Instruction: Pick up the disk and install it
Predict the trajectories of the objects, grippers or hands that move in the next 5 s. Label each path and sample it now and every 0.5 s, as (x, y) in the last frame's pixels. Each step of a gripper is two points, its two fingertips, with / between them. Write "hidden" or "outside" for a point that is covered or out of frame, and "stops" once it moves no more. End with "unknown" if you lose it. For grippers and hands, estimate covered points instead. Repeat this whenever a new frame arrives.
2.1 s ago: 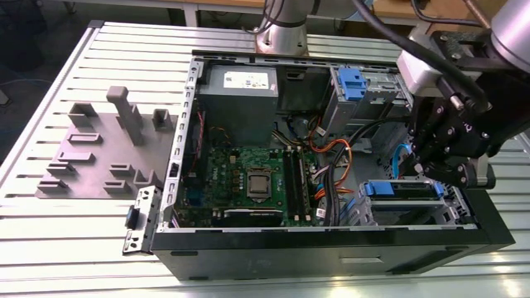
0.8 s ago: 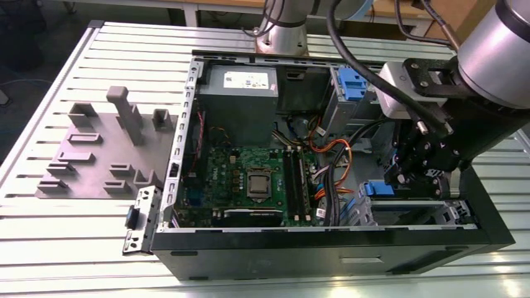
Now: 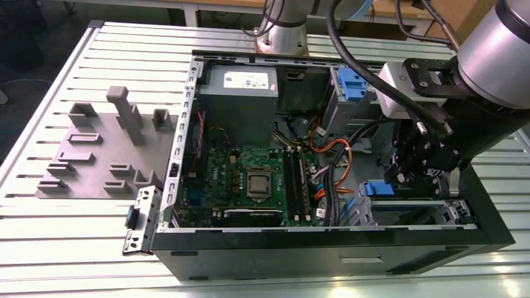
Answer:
gripper: (393, 179)/(393, 179) (393, 179)/(393, 179) (394, 179)/(394, 179) (400, 179)/(400, 179) (408, 179)/(408, 179) (416, 179)/(416, 179) (419, 179)/(419, 179) (422, 177)/(422, 177) (428, 176)/(428, 176) (436, 173)/(436, 173) (438, 167)/(438, 167)

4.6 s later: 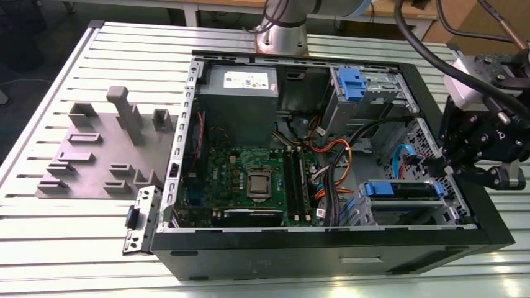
gripper: (437, 172)/(437, 172) (437, 166)/(438, 166) (436, 163)/(436, 163) (438, 160)/(438, 161) (438, 159)/(438, 160) (437, 157)/(439, 162) (436, 154)/(439, 163) (435, 153)/(438, 162) (434, 154)/(438, 162) stops

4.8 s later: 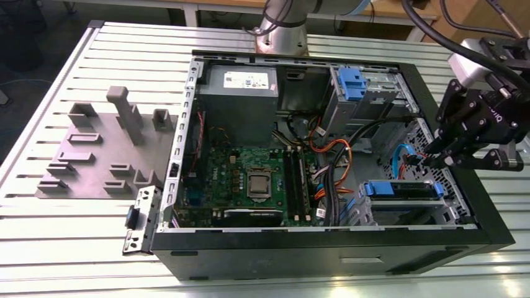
gripper: (432, 153)/(437, 166) (430, 153)/(435, 166) (429, 153)/(434, 166) (427, 154)/(432, 167) (429, 158)/(430, 163) (428, 158)/(429, 161) (426, 157)/(427, 161) (425, 158)/(426, 162) stops

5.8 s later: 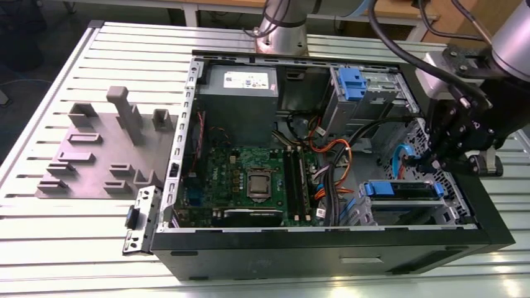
gripper: (425, 165)/(427, 169) (426, 169)/(428, 173) (427, 171)/(429, 175) (427, 172)/(429, 176) (422, 173)/(424, 177) (420, 173)/(422, 178) (420, 174)/(422, 178) (420, 175)/(422, 179) stops

